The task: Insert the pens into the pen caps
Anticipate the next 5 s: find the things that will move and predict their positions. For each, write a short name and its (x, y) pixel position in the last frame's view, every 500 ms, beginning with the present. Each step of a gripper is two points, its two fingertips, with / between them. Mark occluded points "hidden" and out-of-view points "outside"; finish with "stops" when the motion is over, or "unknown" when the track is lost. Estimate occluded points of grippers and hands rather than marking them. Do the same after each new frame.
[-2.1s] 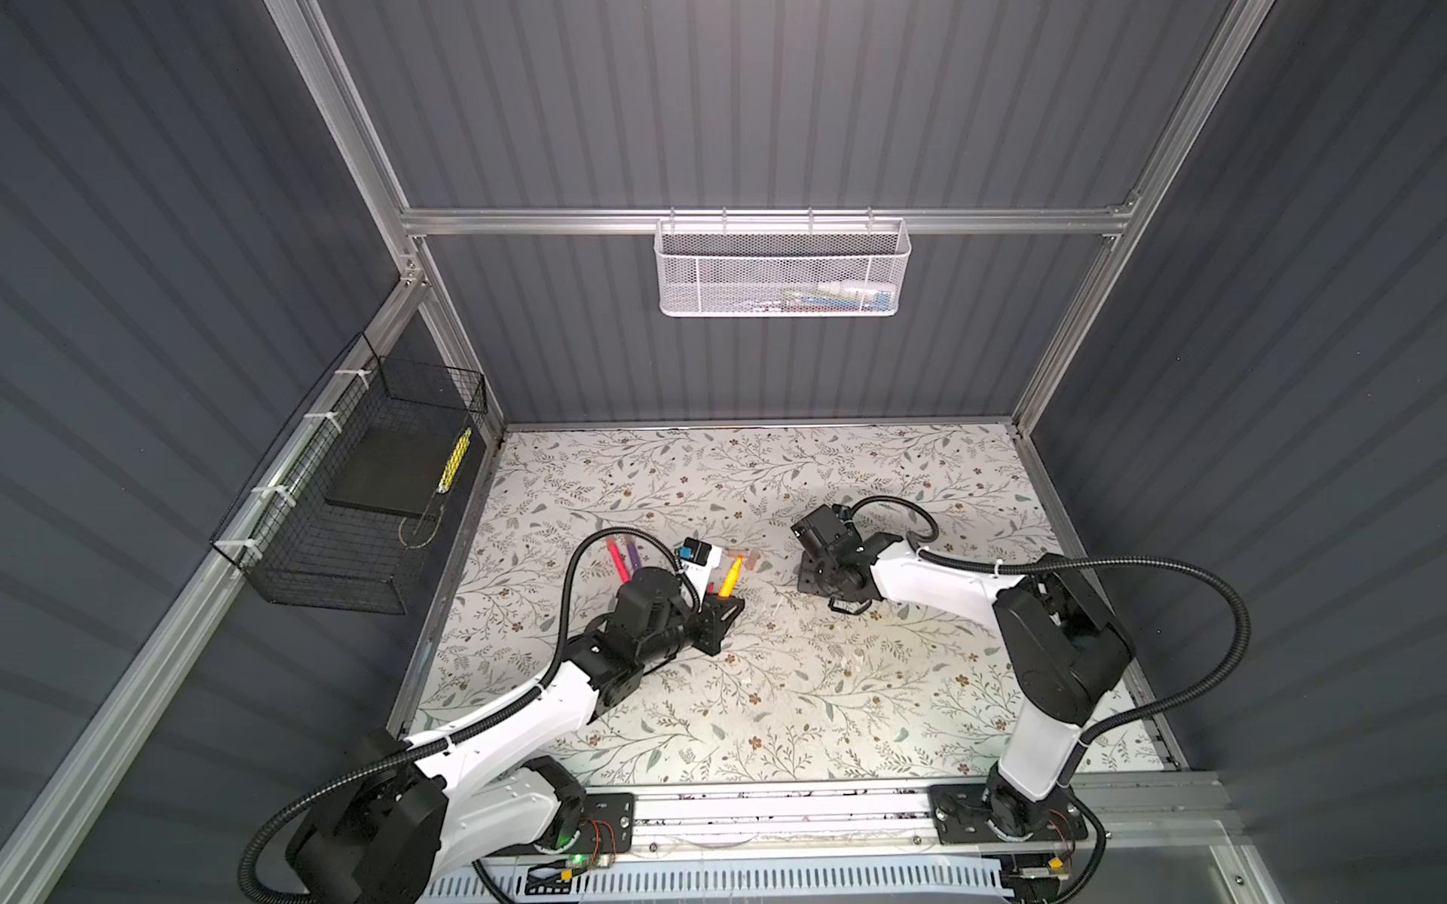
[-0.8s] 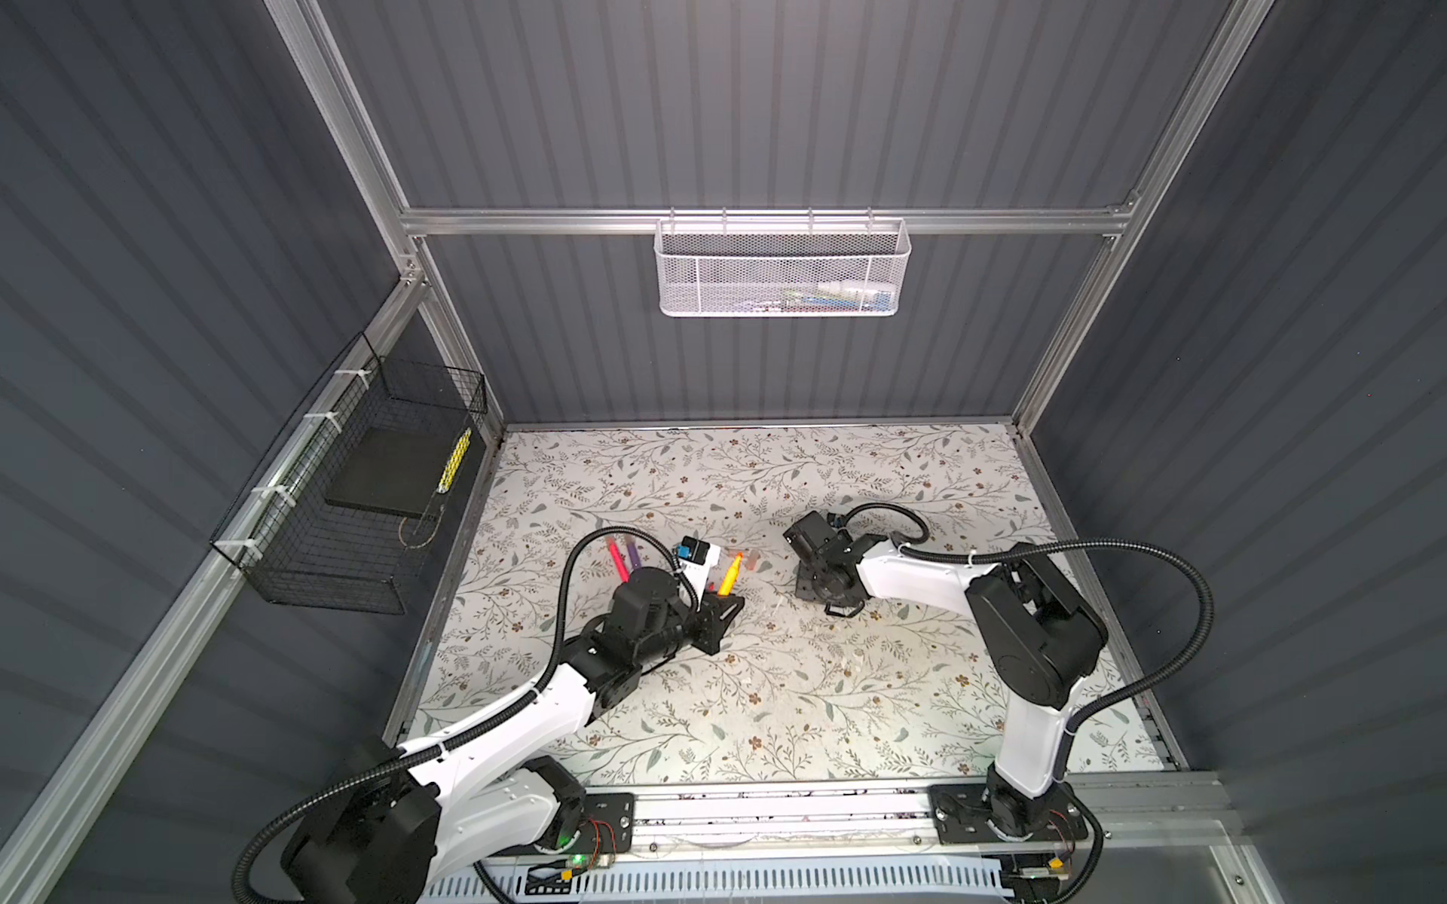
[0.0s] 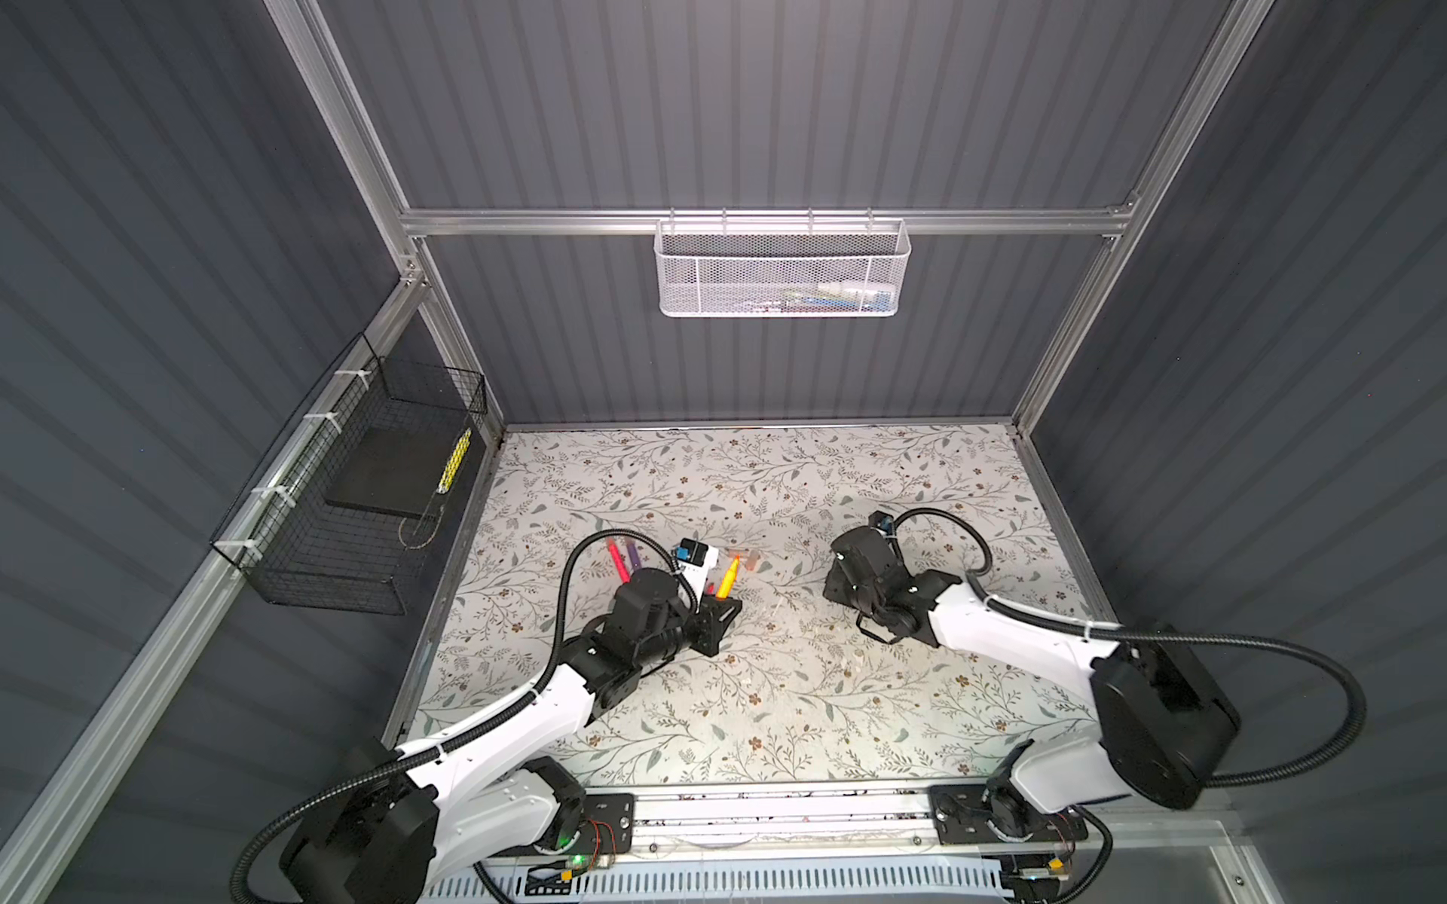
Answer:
orange pen: (728, 581) (771, 601) (830, 655) (832, 655) (826, 648) (819, 639) (815, 630) (812, 621) (815, 619) (814, 618) (805, 613)
robot's left gripper: (733, 602)/(740, 605) (776, 620)/(783, 624) (828, 670)/(834, 677) (833, 671)/(840, 677) (826, 657)/(833, 663) (821, 652)/(828, 657) (815, 647)/(823, 652) (821, 632)/(827, 636) (829, 631)/(835, 636) (833, 630)/(838, 635) (824, 619)/(829, 625)
robot's right gripper: (836, 574)/(844, 576) (870, 561)/(876, 564) (895, 578)/(899, 582) (868, 577)/(871, 580) (848, 581)/(851, 584) (836, 588)/(839, 590) (831, 590)/(834, 592) (828, 585)/(831, 587) (825, 579)/(829, 580) (830, 583)/(833, 582) (833, 603)/(845, 595)

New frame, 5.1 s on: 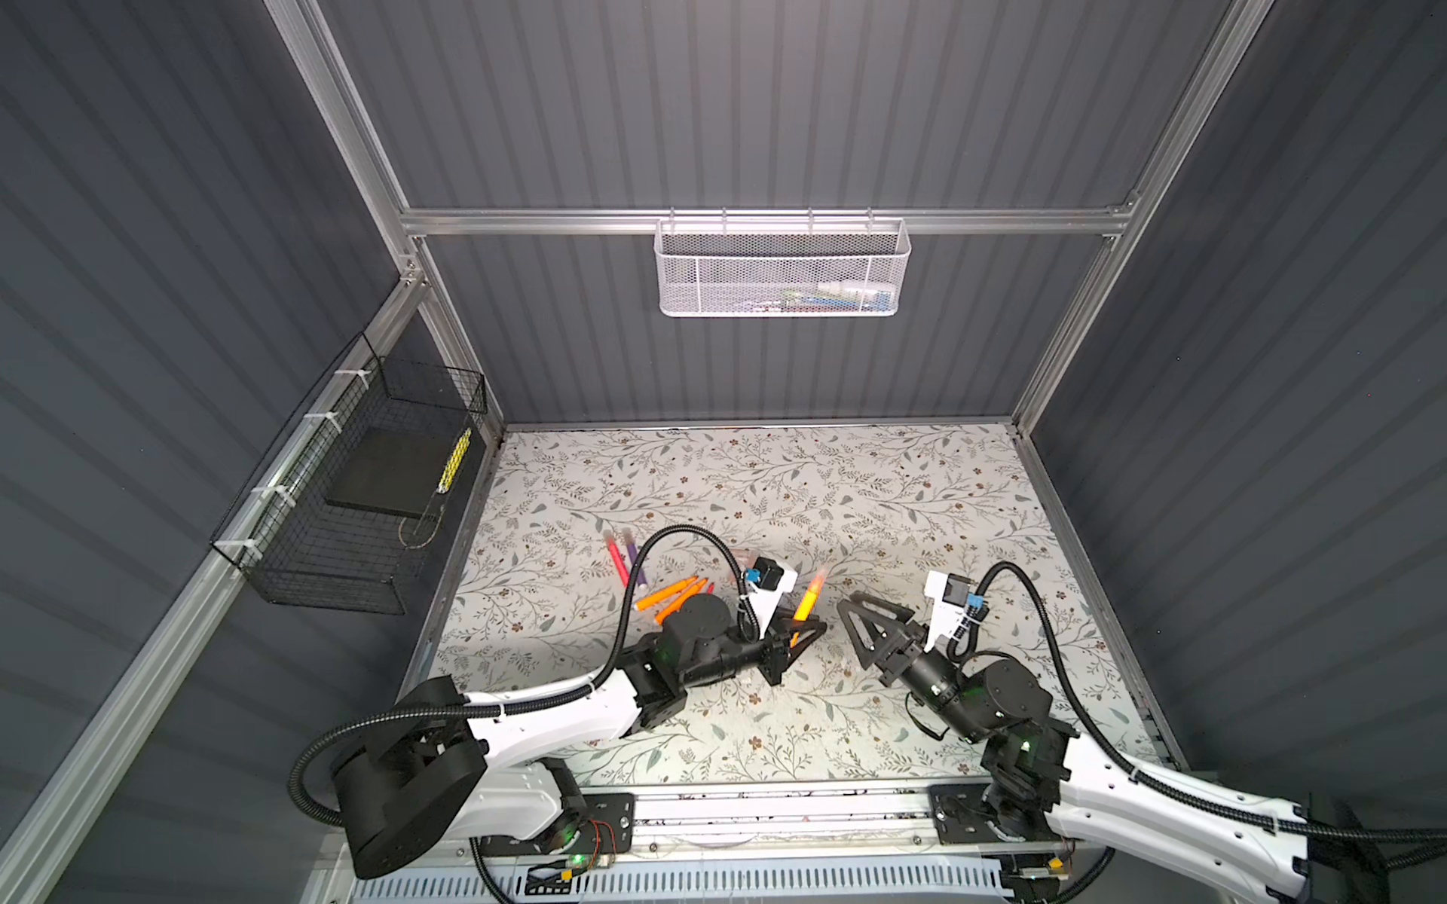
orange pen: (803, 612) (818, 646) (816, 646) (814, 640) (812, 632) (805, 630) (790, 629) (791, 632) (795, 636) (827, 643) (835, 642)
translucent pen cap: (816, 581) (837, 621) (834, 621) (830, 615) (828, 608) (825, 608) (812, 608) (814, 610) (821, 616) (845, 615) (849, 611)
robot's left gripper: (820, 623)/(826, 629) (825, 659)/(831, 666) (826, 658)/(832, 665) (820, 648)/(826, 654) (817, 640)/(823, 647) (812, 629)/(817, 636) (789, 621)/(794, 629) (792, 638)/(797, 646) (725, 590)/(773, 621) (656, 602)/(716, 612) (627, 605)/(681, 604)
robot's right gripper: (840, 602)/(853, 593) (849, 595)/(866, 592) (828, 599)/(843, 599) (824, 592)/(829, 592) (824, 589)/(827, 587) (822, 585)/(826, 583) (805, 584)/(809, 583) (805, 593)/(809, 592) (811, 599)/(816, 600) (843, 585)/(850, 588) (843, 591)/(857, 597)

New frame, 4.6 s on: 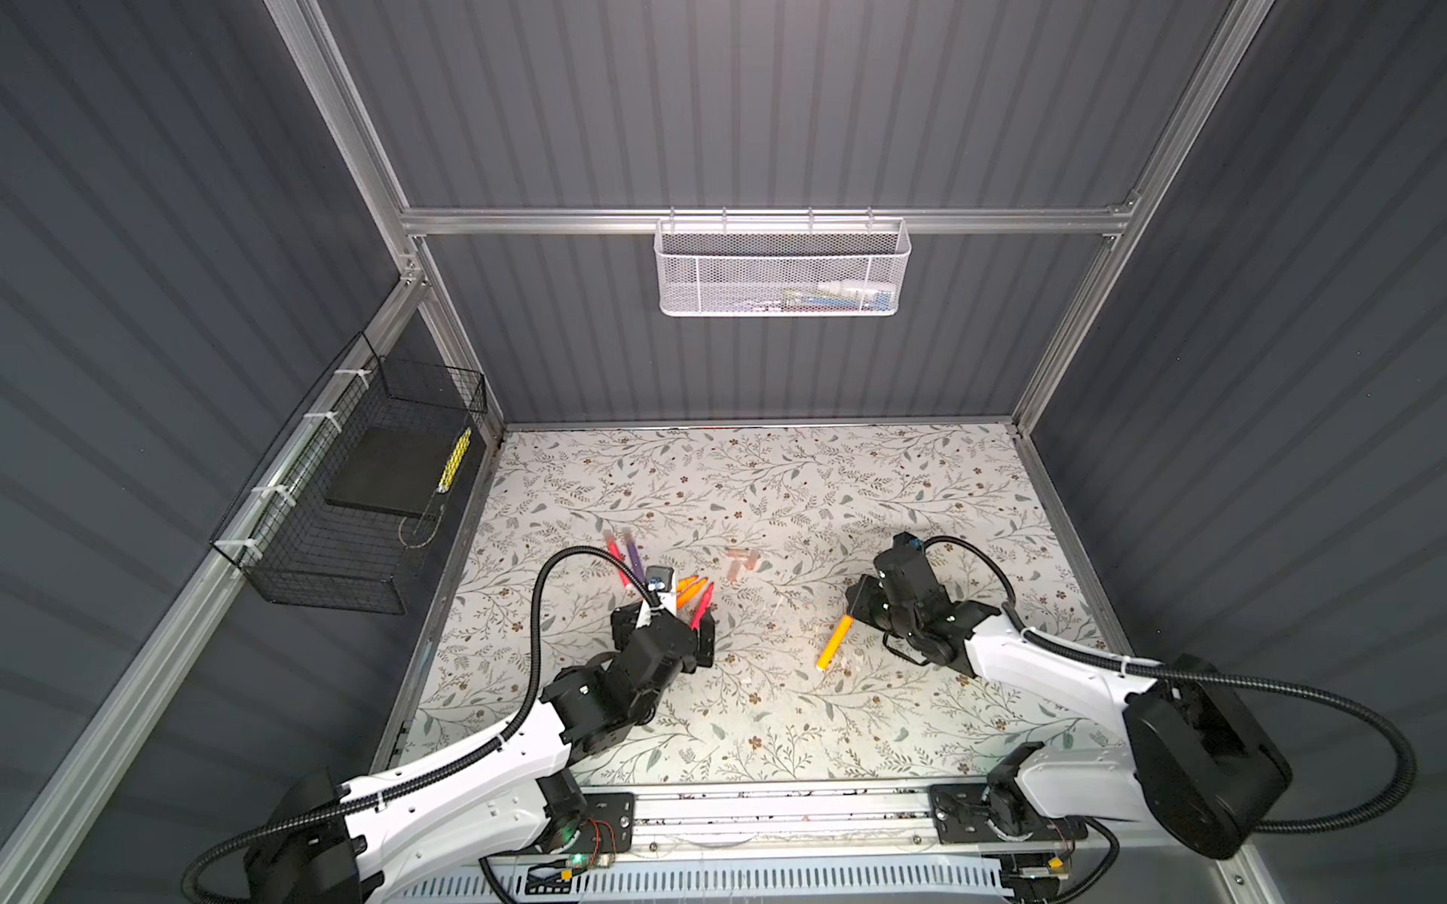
pink pen: (699, 612) (699, 612) (699, 612) (699, 612) (699, 612) hidden hidden hidden hidden (794, 612) (809, 627)
robot's left gripper: (648, 605)/(708, 612) (624, 606)/(676, 604) (653, 623)/(693, 624) (669, 636)/(706, 639) (674, 638)/(710, 641) (680, 626)/(716, 630) (684, 630)/(710, 634) (699, 628)/(706, 629) (717, 625)/(724, 627) (780, 634)/(787, 638) (796, 642)/(803, 647)
robot's right gripper: (848, 592)/(855, 595) (844, 595)/(857, 600) (835, 553)/(883, 570) (890, 559)/(937, 578) (910, 574)/(954, 588) (901, 576)/(944, 590) (901, 581)/(940, 591) (888, 582)/(925, 591) (850, 591)/(887, 597) (816, 589)/(844, 600) (815, 590)/(837, 603)

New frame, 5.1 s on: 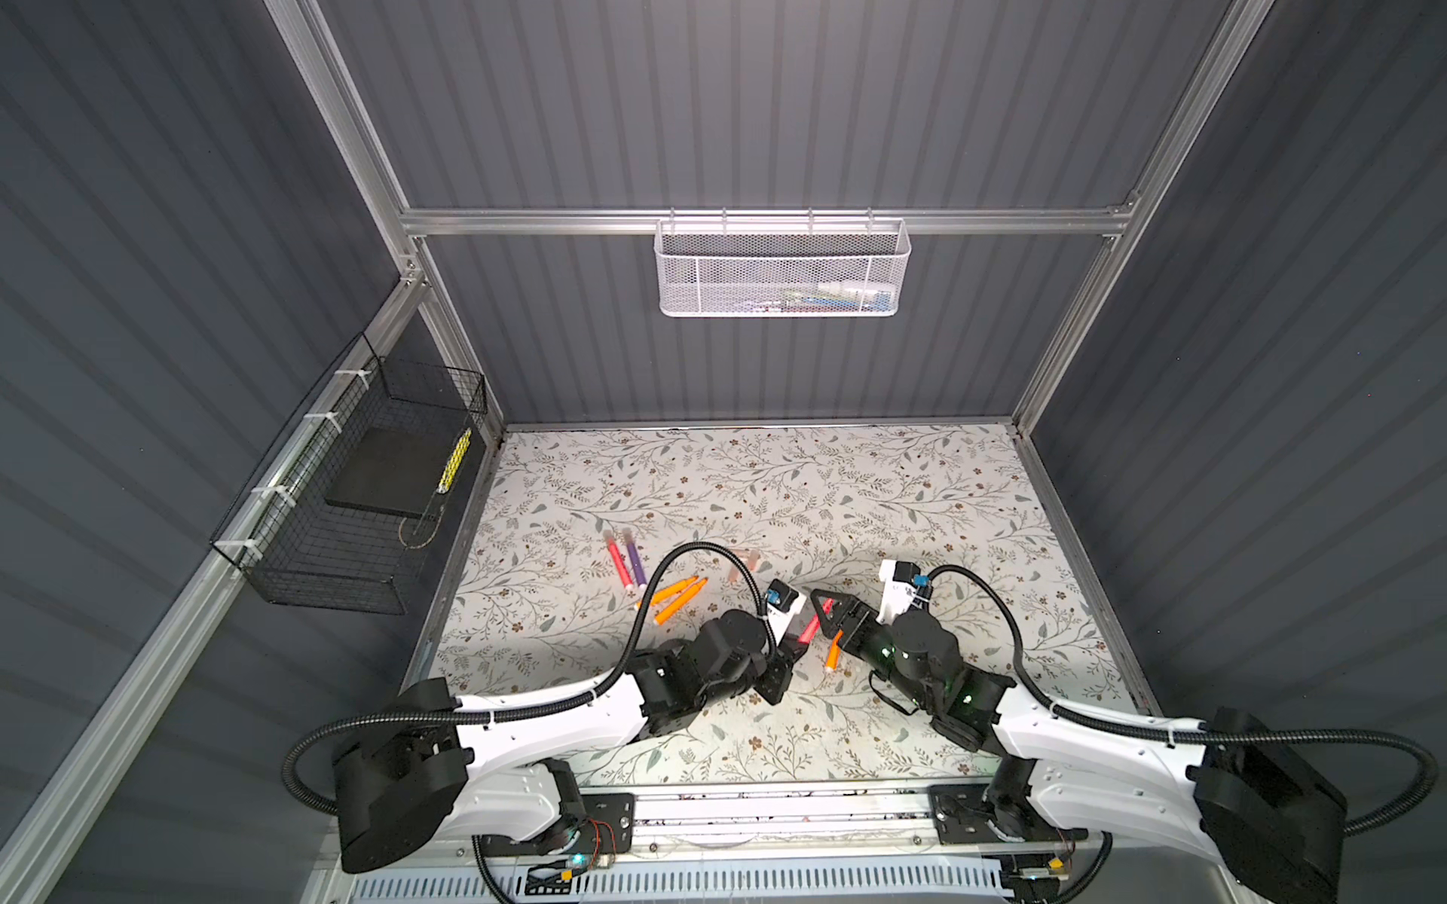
pink pen: (812, 628) (809, 631) (805, 633) (795, 631) (792, 627) (743, 604) (681, 577) (673, 561) stops
robot's left gripper: (799, 643)/(806, 648) (798, 650)/(804, 655) (794, 640)/(813, 657) (793, 638)/(812, 655) (792, 641)/(799, 647) (726, 597)/(733, 598) (674, 585)/(682, 585) (679, 574)/(687, 574) stops
robot's right gripper: (813, 592)/(834, 604) (808, 591)/(813, 594) (795, 597)/(800, 600) (785, 596)/(789, 599) (780, 596)/(784, 599) (802, 581)/(820, 593) (789, 563)/(827, 573) (742, 551)/(774, 552) (733, 556)/(761, 555) (734, 556)/(755, 554) (747, 550)/(767, 549)

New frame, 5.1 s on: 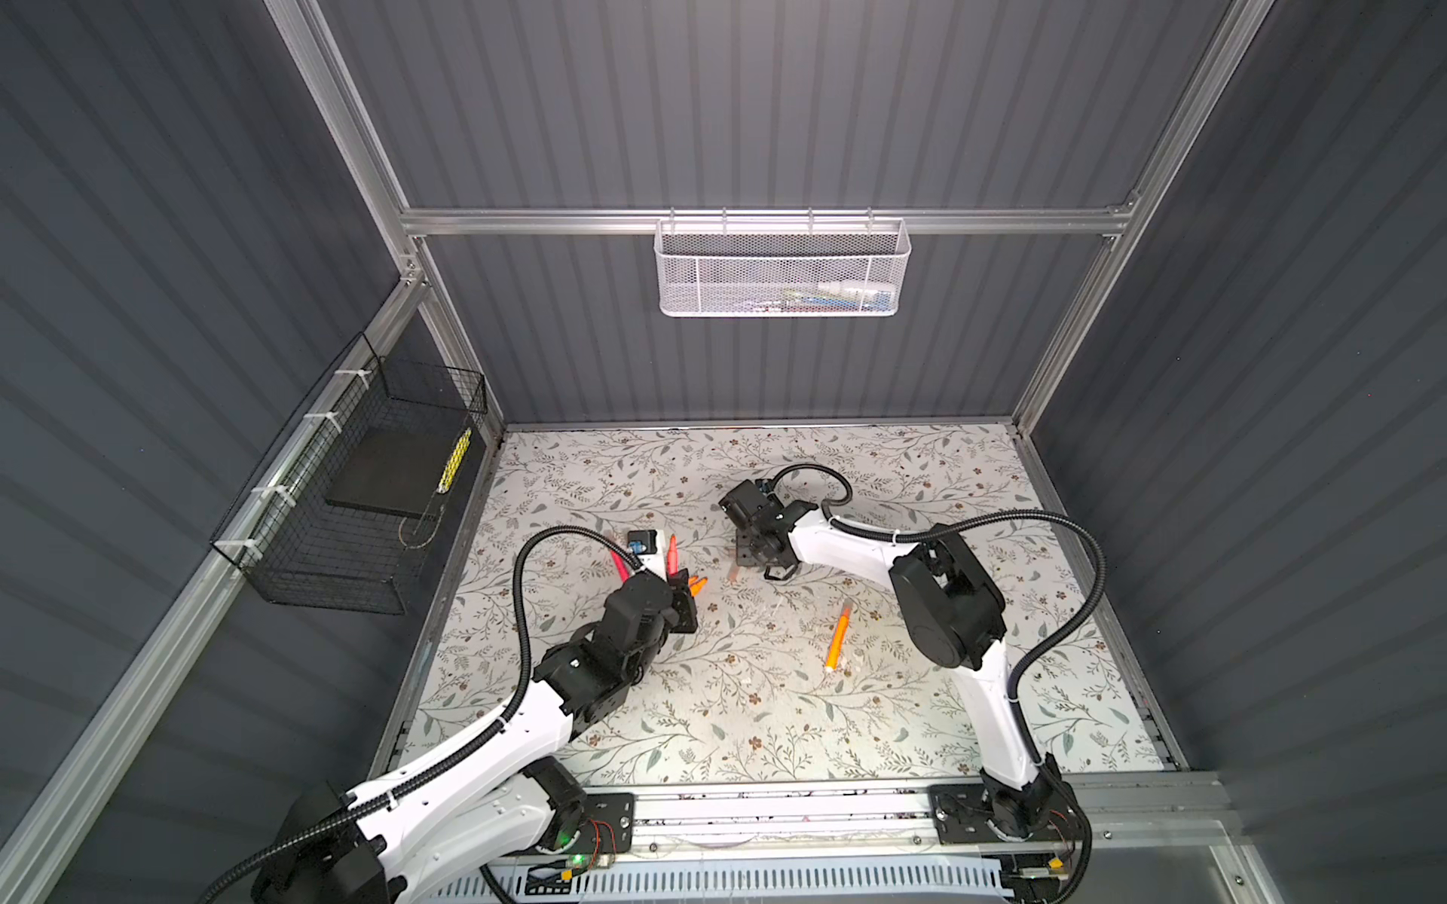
pink pen: (672, 558) (672, 558) (673, 558) (674, 558) (676, 560) (719, 567) (795, 652) (837, 692) (824, 665) (810, 651) (804, 642)
robot's left gripper: (678, 573)/(686, 573) (678, 573)/(686, 573) (679, 573)/(687, 574) (680, 574)/(688, 574) (682, 574)/(690, 574) (730, 585)/(737, 586) (821, 702)/(827, 709) (837, 701)/(844, 709) (822, 669)/(829, 675) (814, 661)/(821, 666) (805, 653)/(812, 658)
robot's right gripper: (749, 550)/(768, 549) (747, 552)/(768, 552) (752, 560)/(775, 560) (756, 562)/(773, 562) (758, 560)/(766, 560) (793, 546)/(801, 548) (870, 570)/(876, 573) (862, 579)/(866, 583) (831, 583)/(835, 585) (825, 586)/(829, 588) (814, 592)/(819, 594)

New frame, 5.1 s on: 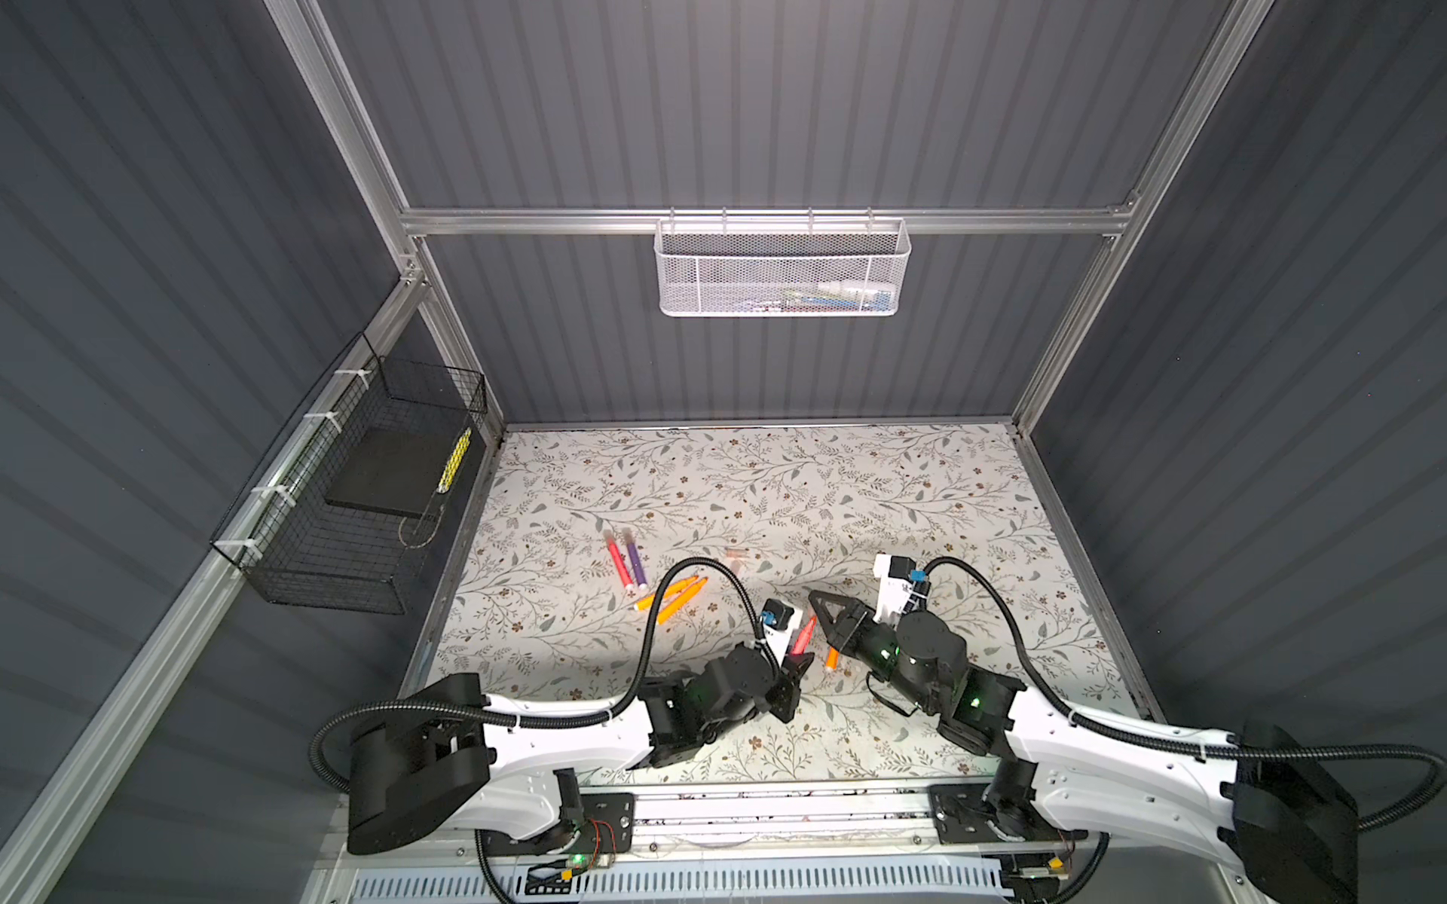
pink pen: (803, 640) (801, 640) (802, 640) (800, 633) (795, 626) (792, 625) (786, 612) (784, 629) (785, 648) (782, 642) (780, 625)
translucent pink pen cap: hidden hidden hidden hidden (807, 595) (804, 596) (797, 583) (798, 603) (801, 624) (797, 617) (794, 598)
robot's left gripper: (804, 651)/(811, 656) (803, 652)/(810, 657) (803, 652)/(810, 656) (800, 642)/(807, 646) (808, 636)/(814, 640) (810, 635)/(815, 639) (803, 620)/(808, 624) (797, 638)/(802, 643) (794, 653)/(801, 659) (792, 647)/(799, 654) (792, 625)/(797, 631)

